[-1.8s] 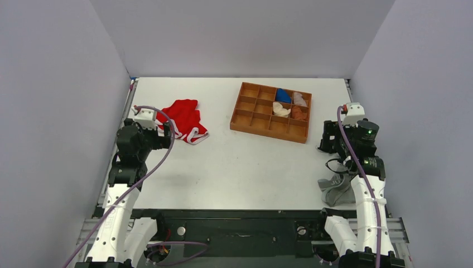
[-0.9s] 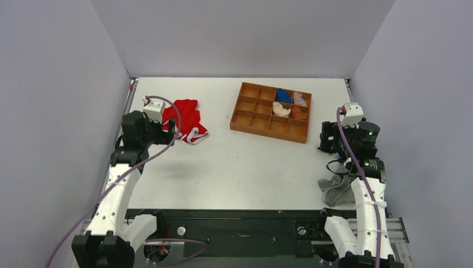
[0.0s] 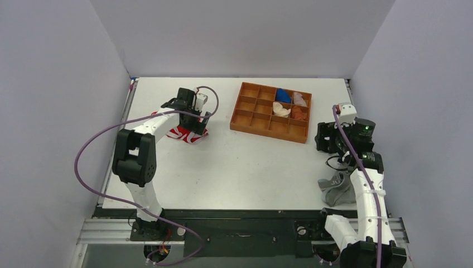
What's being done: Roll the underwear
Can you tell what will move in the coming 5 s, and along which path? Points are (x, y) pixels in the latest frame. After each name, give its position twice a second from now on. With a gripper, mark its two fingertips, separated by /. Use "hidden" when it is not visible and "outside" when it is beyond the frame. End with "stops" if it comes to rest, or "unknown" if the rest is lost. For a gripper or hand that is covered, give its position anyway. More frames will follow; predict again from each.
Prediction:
red underwear with white trim: (183, 121) (183, 121) (183, 121) (183, 121) (183, 121) (183, 121) (184, 123) (192, 132) (220, 150) (236, 159) (236, 159)
wooden compartment tray: (271, 112) (271, 112) (272, 112) (289, 109) (298, 108) (296, 109) stops
robot's left gripper: (183, 125)/(202, 133) (183, 127)/(201, 134) (182, 125)/(201, 132) (183, 125)/(201, 133) (183, 126)/(201, 134) (181, 128)/(200, 137) (185, 131)/(197, 138) (196, 140)/(197, 140) (224, 142)/(235, 160) (210, 149)/(220, 167) (221, 156)/(224, 162)
robot's right gripper: (316, 138)/(337, 134) (304, 125)/(319, 123) (307, 129)/(310, 129) (326, 126)/(328, 127) (331, 126)/(334, 126) (330, 127)/(333, 127) (323, 121)/(335, 122) (324, 120)/(337, 119) (315, 135)/(327, 132) (287, 151)/(294, 144) (284, 156)/(291, 149)

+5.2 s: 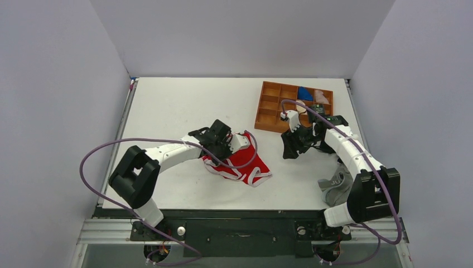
red underwear with white trim: (236, 159) (234, 159) (232, 159) (232, 159) (233, 156) (245, 149) (269, 153) (268, 165) stops
robot's left gripper: (223, 160)/(224, 160) (204, 159)/(207, 170) (186, 157)/(195, 177) (187, 150)/(199, 169) (186, 146)/(199, 165) (156, 127)/(178, 134) (164, 118)/(185, 126) (200, 132)/(214, 146) (244, 153)/(252, 169) (246, 175)/(255, 182) (256, 181)/(259, 182)
robot's right gripper: (284, 157)/(291, 150) (283, 158)/(290, 151) (266, 159)/(272, 152) (256, 167)/(261, 160) (261, 164)/(262, 163) (259, 116)/(260, 114) (269, 169)/(270, 167) (280, 177)/(284, 169) (298, 161)/(304, 155) stops

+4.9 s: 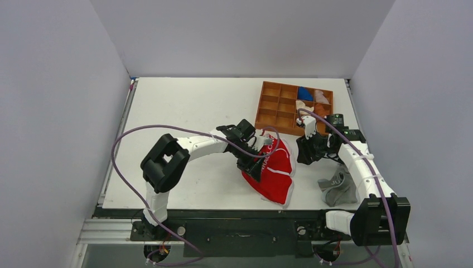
red underwear with white trim: (268, 170) (269, 160) (245, 129) (254, 131) (254, 132) (253, 133) (253, 133) (251, 133) (234, 122) (272, 149) (277, 158)
robot's left gripper: (254, 178)/(260, 181) (259, 164)/(260, 164) (260, 114)/(261, 114) (261, 108)/(262, 108) (261, 111)/(261, 111) (261, 113)/(262, 113) (261, 114)/(262, 114) (253, 114)/(254, 114) (222, 96)/(223, 97) (204, 130)/(205, 131) (218, 132)/(229, 146)
robot's right gripper: (298, 160)/(305, 155) (297, 160)/(304, 154) (287, 149)/(293, 141) (270, 136)/(277, 128) (276, 137)/(283, 128) (275, 144)/(282, 134) (273, 144)/(279, 135) (275, 141)/(276, 139) (268, 117)/(269, 115) (276, 137)/(277, 135) (272, 129)/(273, 128)

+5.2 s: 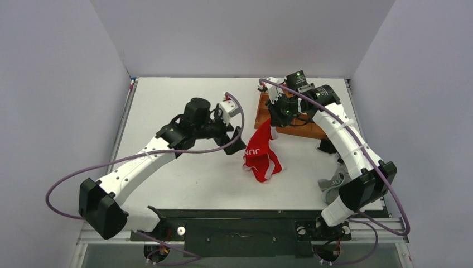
red underwear with white trim: (262, 153) (267, 148) (268, 147) (268, 147) (268, 147) (258, 147) (240, 131) (230, 112) (252, 151) (261, 168) (260, 168)
robot's left gripper: (234, 129)/(246, 145) (256, 132)/(272, 150) (262, 129)/(276, 147) (263, 128)/(272, 141) (263, 134)/(263, 135) (252, 126)/(253, 127) (224, 106)/(225, 107) (217, 90)/(218, 91) (231, 179)/(229, 202) (217, 150)/(224, 171) (219, 137)/(231, 146)
robot's right gripper: (271, 124)/(273, 123) (278, 120)/(280, 119) (280, 119)/(281, 118) (280, 119)/(281, 118) (281, 120)/(282, 120) (276, 129)/(277, 128) (271, 111)/(272, 109) (263, 103)/(265, 101) (284, 184)/(286, 175) (287, 181)/(291, 167) (284, 165)/(291, 155)

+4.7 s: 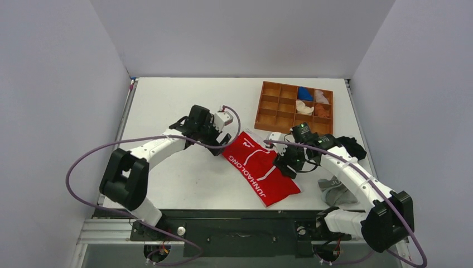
red underwear with white trim: (261, 168) (259, 168) (247, 170) (240, 171) (239, 171) (240, 171) (243, 170) (248, 168) stops
robot's left gripper: (212, 136)/(225, 150) (222, 143)/(230, 148) (221, 152)/(222, 153) (196, 159)/(205, 166) (197, 130)/(213, 138) (200, 135)/(217, 141) (200, 138)/(216, 144) (212, 138)/(219, 140) (212, 142)/(213, 142) (202, 136)/(218, 144) (215, 161)/(222, 179)
robot's right gripper: (283, 174)/(288, 162) (285, 166)/(293, 157) (288, 171)/(289, 170) (283, 177)/(287, 172) (281, 171)/(286, 164) (279, 180)/(284, 173) (287, 171)/(288, 169) (291, 165)/(292, 163) (296, 164)/(298, 161) (279, 151)/(284, 146) (259, 155)/(262, 152)

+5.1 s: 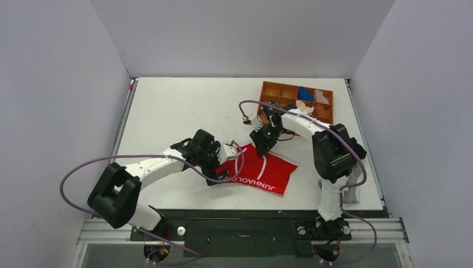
robot's left gripper: (216, 163)/(222, 182) (216, 167)/(218, 187) (212, 166)/(214, 186) (238, 159)/(239, 178) (240, 173)/(241, 191) (243, 173)/(244, 191) (248, 177)/(247, 195) (248, 173)/(248, 192) (229, 138)/(236, 155) (197, 135)/(212, 146) (221, 141)/(231, 161)
robot's right gripper: (259, 156)/(262, 153) (261, 149)/(264, 146) (263, 151)/(267, 147) (256, 150)/(259, 146) (240, 150)/(244, 147) (238, 147)/(242, 145) (238, 145)/(242, 142) (242, 142)/(245, 138) (273, 137)/(278, 133) (288, 150)/(295, 146) (294, 156)/(301, 152)

